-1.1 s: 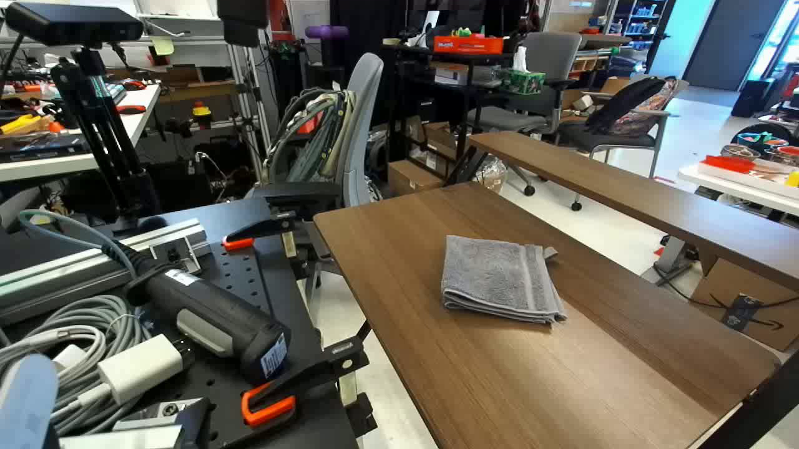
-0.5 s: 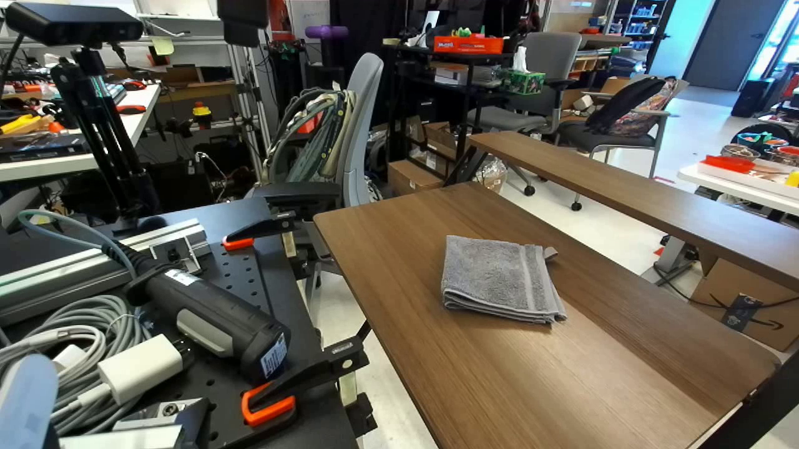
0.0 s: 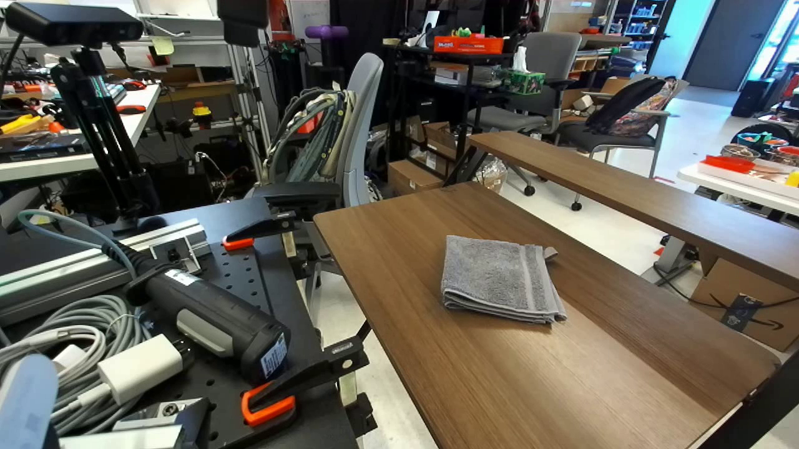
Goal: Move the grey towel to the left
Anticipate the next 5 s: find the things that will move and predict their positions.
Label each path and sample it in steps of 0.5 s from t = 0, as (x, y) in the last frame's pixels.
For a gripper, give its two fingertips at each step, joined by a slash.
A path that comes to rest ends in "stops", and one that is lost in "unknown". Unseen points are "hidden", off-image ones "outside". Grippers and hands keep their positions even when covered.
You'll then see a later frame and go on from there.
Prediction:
folded grey towel: (499, 279) (499, 279) (499, 279) (499, 279) (499, 279) (499, 279) (499, 279) (498, 277) (487, 266) (459, 247) (434, 231)
gripper: (246, 19)/(243, 42) (308, 57)/(284, 63) (407, 123)/(371, 106) (466, 155)/(428, 131) (499, 206)/(462, 176) (502, 272)/(466, 237) (509, 300)/(475, 265) (507, 304)/(474, 273) (494, 294)/(461, 269) (464, 271)/(432, 254) (441, 254)/(411, 241)

